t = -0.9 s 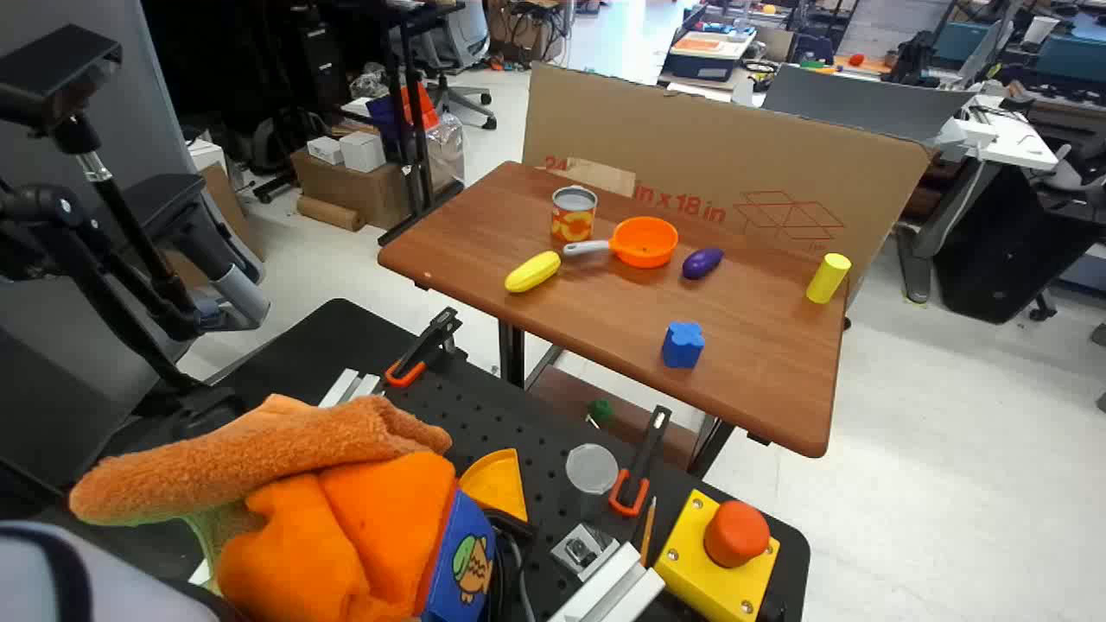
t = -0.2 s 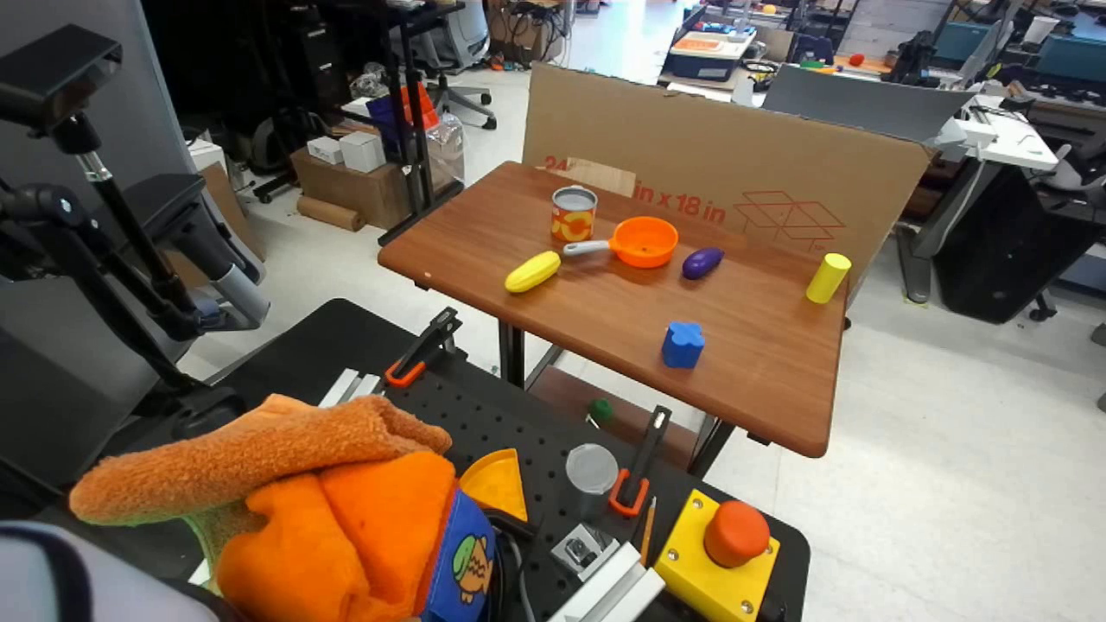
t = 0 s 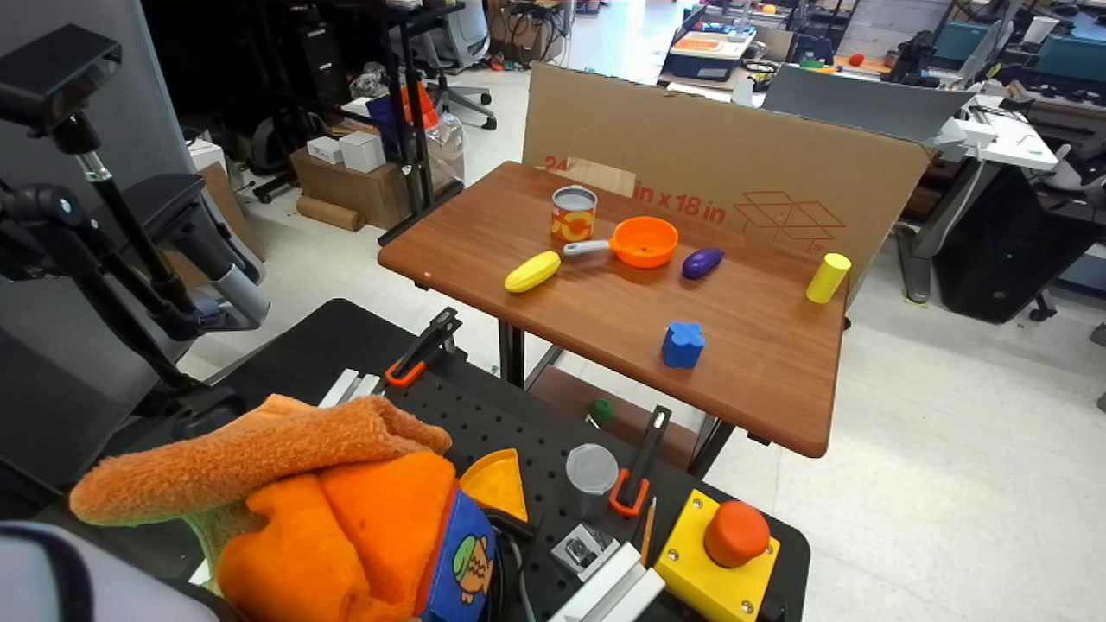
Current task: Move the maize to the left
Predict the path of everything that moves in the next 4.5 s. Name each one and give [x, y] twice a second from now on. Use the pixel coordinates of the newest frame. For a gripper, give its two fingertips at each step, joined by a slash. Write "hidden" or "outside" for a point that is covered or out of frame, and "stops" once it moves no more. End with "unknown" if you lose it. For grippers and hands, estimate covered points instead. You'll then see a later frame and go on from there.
yellow toy maize cob: [532, 271] [532, 271] [532, 271] [532, 271] [543, 274] [517, 250] [469, 224] [453, 219] stops
gripper: outside/[442, 7] [565, 116]/[498, 100] [569, 213]/[514, 191] [569, 286]/[518, 264] [566, 303]/[536, 291] [527, 280]/[527, 280] [468, 246]/[468, 246] [460, 242]/[455, 241] [474, 243]/[439, 232] [446, 244]/[391, 231]

